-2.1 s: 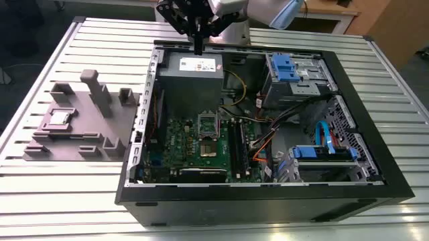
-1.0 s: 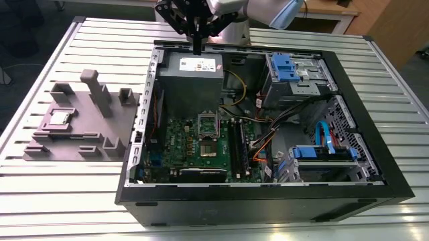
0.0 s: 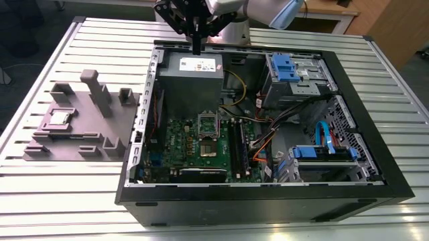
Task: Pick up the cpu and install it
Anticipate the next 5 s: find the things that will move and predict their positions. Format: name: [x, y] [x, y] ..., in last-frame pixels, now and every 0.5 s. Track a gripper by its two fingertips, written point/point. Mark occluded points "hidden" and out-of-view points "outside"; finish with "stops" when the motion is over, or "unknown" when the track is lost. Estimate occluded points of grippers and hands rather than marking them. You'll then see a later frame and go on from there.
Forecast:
gripper: [198, 54]/[197, 54] [197, 54]/[196, 54] [196, 54]/[196, 54] [195, 54]/[195, 54] [194, 54]/[194, 54] [193, 54]/[193, 54] [193, 54]/[193, 54] [192, 54]/[192, 54] [191, 54]/[191, 54] stops

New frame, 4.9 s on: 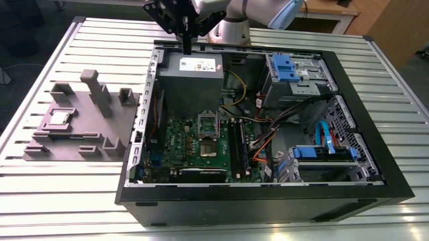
gripper: [189, 54]/[188, 54] [187, 54]/[187, 54] [185, 54]/[185, 54] [183, 54]/[183, 54] [182, 54]/[182, 54] [182, 54]/[181, 54] [181, 54]/[181, 54] [180, 54]/[180, 54] stops

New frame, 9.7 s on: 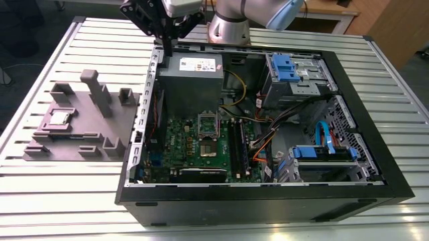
gripper: [170, 56]/[170, 56] [169, 56]/[169, 56] [168, 56]/[168, 56] [167, 56]/[167, 56] [166, 56]/[166, 56] [165, 56]/[165, 56] [164, 57]/[163, 57] [161, 57]/[160, 57] stops

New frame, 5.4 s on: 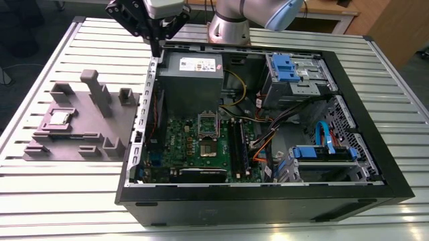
gripper: [158, 57]/[158, 57] [158, 57]/[157, 57] [157, 57]/[157, 57] [157, 57]/[156, 57] [156, 57]/[156, 57] [155, 57]/[155, 57] [153, 57]/[153, 57] [150, 57]/[150, 57] [148, 57]/[148, 57] stops

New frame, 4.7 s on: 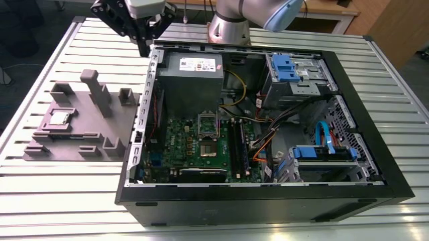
gripper: [147, 57]/[146, 57] [145, 57]/[145, 57] [144, 57]/[144, 57] [143, 57]/[143, 57] [143, 57]/[142, 57] [142, 57]/[142, 57] [141, 57]/[141, 57] [141, 57]/[140, 57] stops

